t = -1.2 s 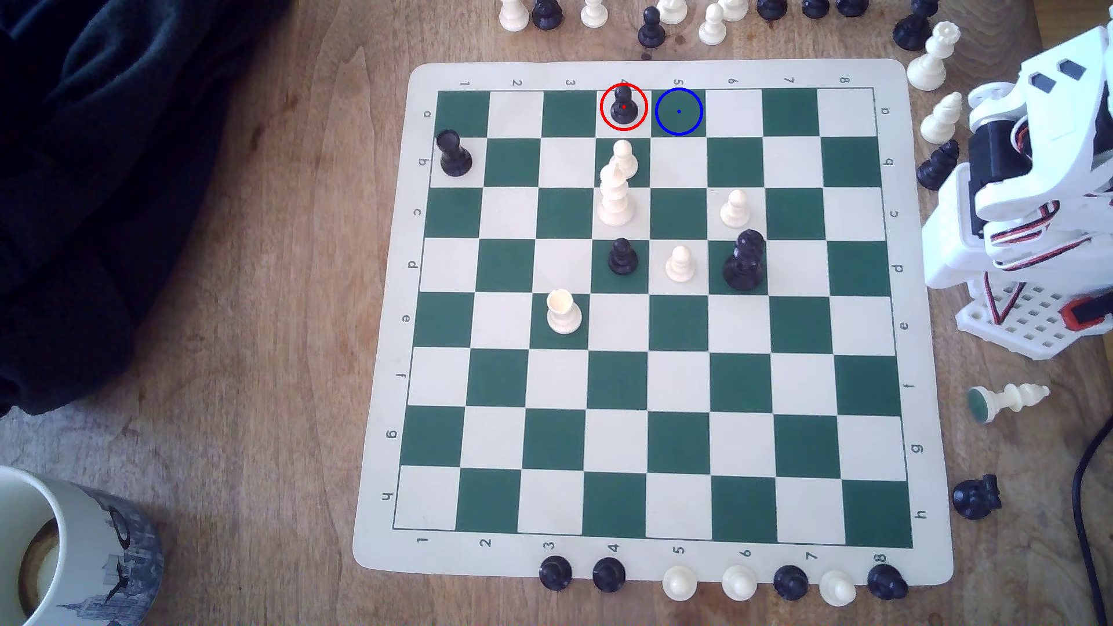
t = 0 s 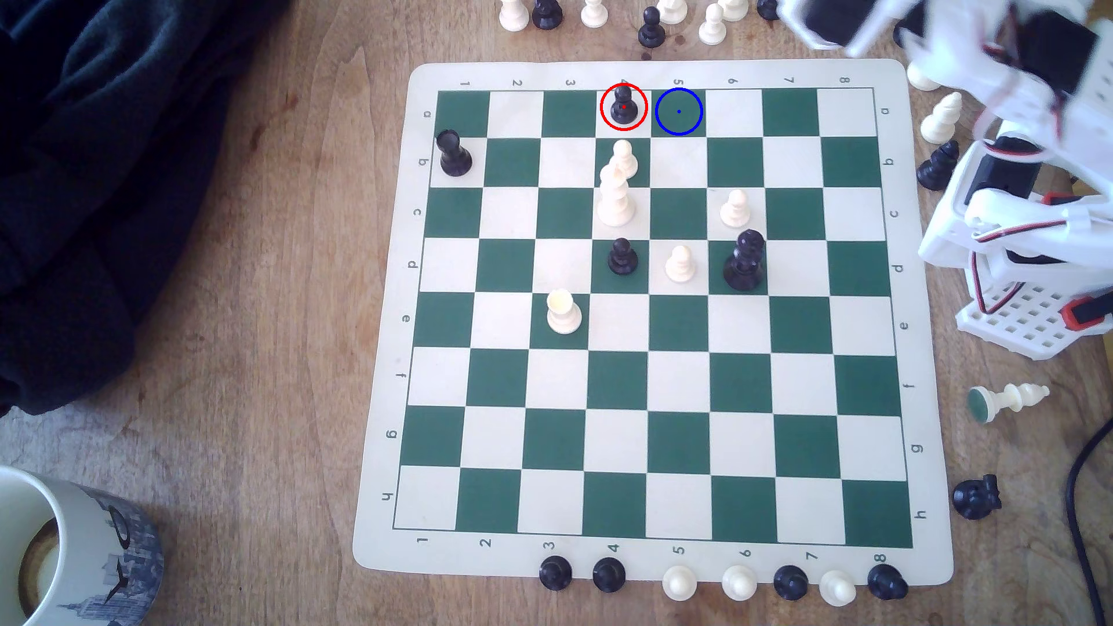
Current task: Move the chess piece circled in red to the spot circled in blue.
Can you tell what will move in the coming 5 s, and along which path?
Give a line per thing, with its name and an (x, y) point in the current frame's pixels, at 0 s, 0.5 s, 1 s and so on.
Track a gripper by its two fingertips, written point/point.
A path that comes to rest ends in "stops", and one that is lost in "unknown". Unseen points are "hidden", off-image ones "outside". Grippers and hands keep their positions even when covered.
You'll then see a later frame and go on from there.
black pawn: (624, 104) (624, 104) (624, 104) (624, 104) (624, 104) (624, 105) (624, 105) (623, 108) (626, 107) (648, 100) (680, 99)
gripper: outside (638, 17)/outside (643, 55)/(659, 36) (632, 83)/(651, 62) (616, 100)/(637, 77) (615, 105)/(636, 83) (607, 109)/(626, 89) (600, 107)/(611, 95) (598, 111)/(604, 104) (637, 93)/(643, 86) (657, 92)/(663, 86)

